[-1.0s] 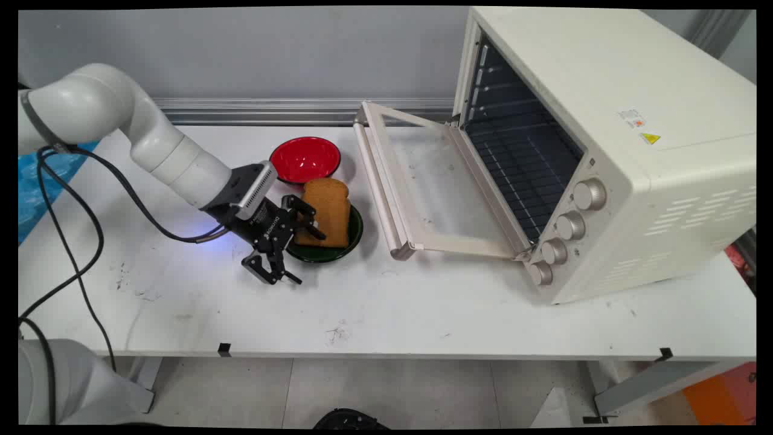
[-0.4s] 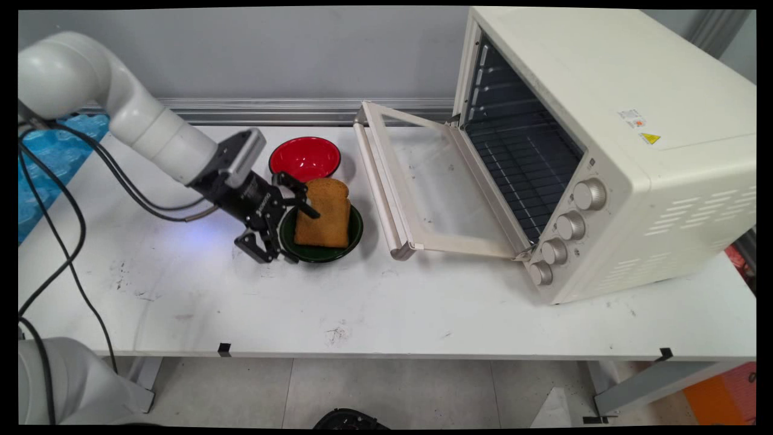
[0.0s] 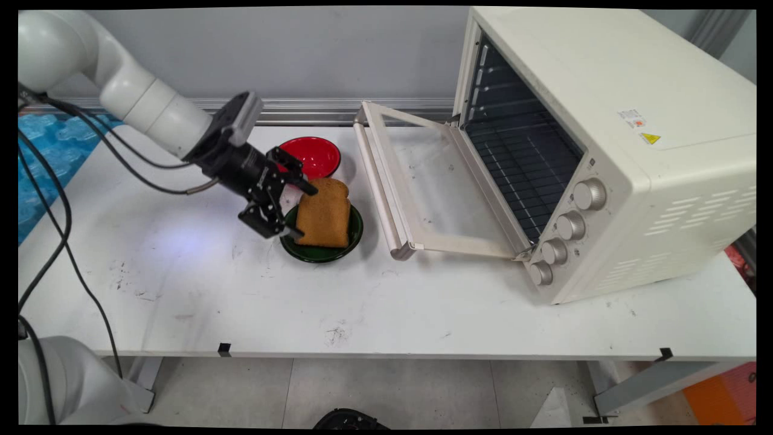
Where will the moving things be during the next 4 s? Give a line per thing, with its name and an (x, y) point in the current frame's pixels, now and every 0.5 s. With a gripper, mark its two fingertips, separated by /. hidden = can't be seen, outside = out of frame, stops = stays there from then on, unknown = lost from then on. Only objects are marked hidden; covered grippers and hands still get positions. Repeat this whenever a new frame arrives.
oven door with glass window: (435, 184) (435, 184) (435, 184) (435, 184) (435, 183) (436, 182) (440, 173) (450, 159) (465, 146)
robot gripper: (302, 236)/(316, 192) (323, 207)/(328, 169) (351, 190)/(352, 172) (365, 189)/(365, 182) (370, 190)/(371, 186) (376, 189)/(377, 184) (395, 173)/(396, 169) (414, 148)/(415, 143) (435, 129)/(436, 124)

